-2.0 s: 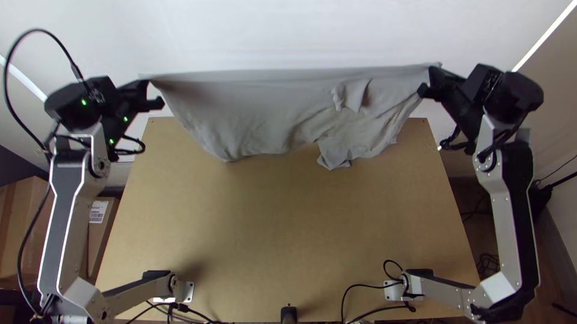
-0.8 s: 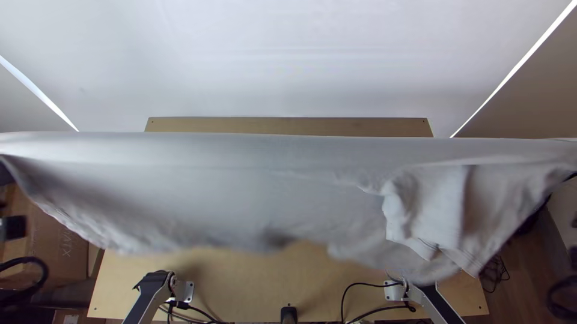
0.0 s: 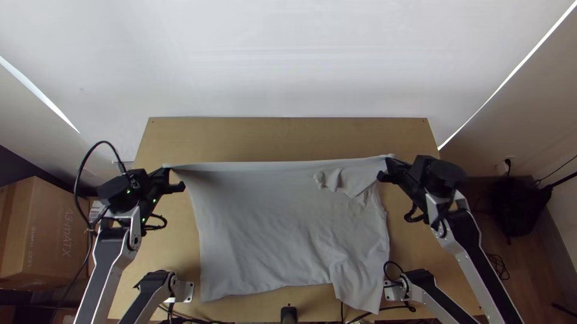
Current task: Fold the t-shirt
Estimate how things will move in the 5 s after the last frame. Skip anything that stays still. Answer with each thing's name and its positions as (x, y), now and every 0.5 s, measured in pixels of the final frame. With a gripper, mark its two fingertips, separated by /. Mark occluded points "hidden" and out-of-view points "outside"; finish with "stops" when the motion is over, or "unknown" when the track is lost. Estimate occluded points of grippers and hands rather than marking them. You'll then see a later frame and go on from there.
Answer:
gray t-shirt: (291, 227) (293, 216) (295, 205) (298, 193) (298, 193) (298, 196) (298, 199) stops
robot's left gripper: (157, 168)/(184, 167) (179, 160)/(202, 158) (192, 144)/(212, 142) (197, 138)/(216, 135) (195, 140)/(215, 135) (192, 149)/(212, 144) (191, 160)/(211, 154) (195, 174)/(215, 169) (191, 177)/(212, 172) (169, 171)/(191, 165) (163, 172)/(187, 165)
robot's right gripper: (375, 154)/(400, 157) (359, 152)/(381, 156) (357, 137)/(377, 142) (356, 122)/(376, 128) (358, 122)/(377, 128) (361, 130)/(382, 136) (363, 145)/(384, 152) (362, 157)/(383, 163) (369, 158)/(390, 165) (382, 170)/(406, 178) (378, 207)/(402, 216)

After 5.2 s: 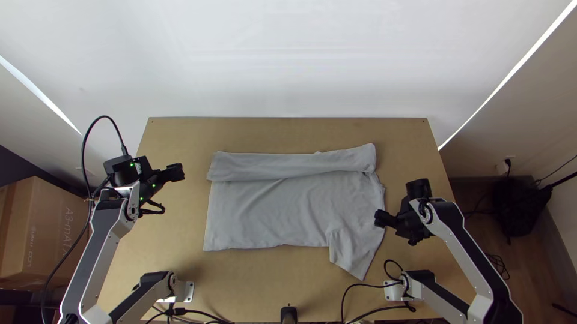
gray t-shirt: (298, 202) (298, 202) (298, 202) (298, 202) (298, 202) (298, 202) (299, 200) (299, 198) (299, 194) (298, 181) (297, 175)
robot's left gripper: (162, 171)/(186, 165) (164, 172)/(188, 166) (178, 200)/(202, 205) (187, 244)/(204, 259) (194, 247)/(210, 262) (198, 247)/(215, 262) (211, 235)/(227, 251) (193, 227)/(211, 242) (194, 215)/(214, 228) (192, 192)/(213, 201) (194, 167)/(215, 175)
robot's right gripper: (373, 223)/(397, 233) (370, 229)/(394, 239) (366, 230)/(389, 238) (365, 229)/(388, 237) (365, 229)/(388, 237) (365, 229)/(388, 237) (364, 227)/(387, 235) (376, 219)/(398, 229) (373, 201)/(397, 208) (387, 185)/(387, 185) (372, 159)/(395, 166)

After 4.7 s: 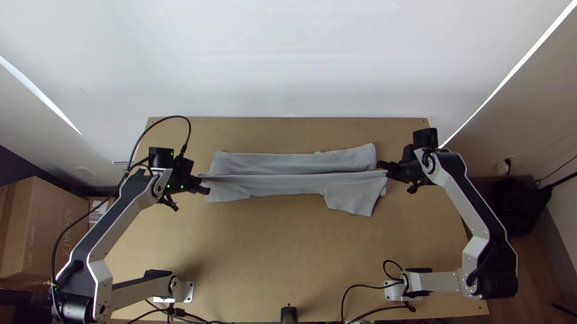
gray t-shirt: (298, 176) (296, 174) (295, 172) (295, 170) (295, 170) (295, 170) (280, 171) (261, 171) (242, 172) (257, 169) (271, 169)
robot's left gripper: (191, 178)/(213, 186) (196, 161)/(217, 168) (202, 156)/(223, 161) (200, 161)/(220, 164) (196, 167)/(212, 166) (208, 175)/(223, 174) (227, 173)/(242, 172) (183, 174)/(198, 168) (158, 170)/(172, 163) (218, 145)/(234, 146) (258, 153)/(276, 156)
robot's right gripper: (375, 170)/(398, 177) (370, 152)/(390, 158) (359, 145)/(380, 150) (370, 139)/(391, 145) (374, 118)/(384, 136) (374, 114)/(382, 133) (370, 113)/(378, 132) (369, 116)/(378, 135) (368, 122)/(376, 141) (372, 123)/(380, 142) (379, 124)/(386, 143)

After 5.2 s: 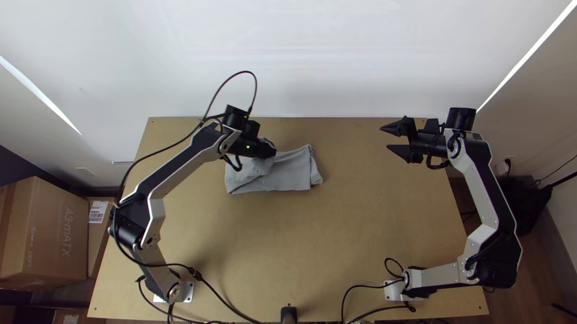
gray t-shirt: (273, 169) (276, 169) (277, 169) (277, 169) (277, 169) (285, 166) (311, 158) (357, 151) (390, 151) (400, 154) (400, 154)
robot's left gripper: (268, 155)/(286, 158) (300, 159)/(319, 165) (285, 121)/(307, 127) (195, 116)/(221, 119) (156, 151)/(182, 148) (145, 170)/(170, 164) (145, 182)/(169, 175) (144, 186)/(168, 179) (143, 187)/(167, 181) (145, 189)/(169, 183) (142, 192)/(168, 188)
robot's right gripper: (378, 125)/(386, 145) (375, 131)/(384, 149) (338, 155)/(352, 168) (310, 159)/(326, 168) (297, 162)/(313, 170) (293, 164)/(309, 170) (330, 149)/(345, 160) (379, 146)/(390, 161) (412, 155)/(421, 173) (447, 159)/(459, 178) (459, 173)/(487, 188)

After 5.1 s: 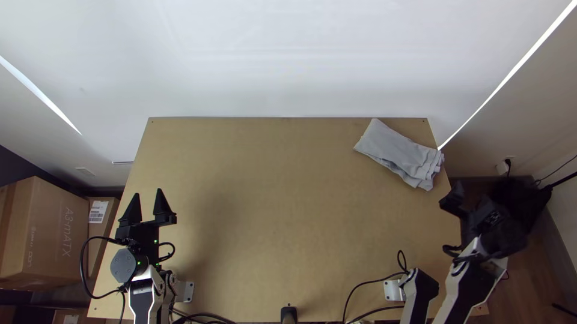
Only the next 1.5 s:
robot's left gripper: (142, 192)/(167, 188) (137, 190)/(166, 187) (162, 189)/(189, 193) (170, 196)/(195, 198)
robot's right gripper: (455, 180)/(485, 194) (429, 192)/(461, 200) (391, 195)/(420, 194) (392, 195)/(420, 195)

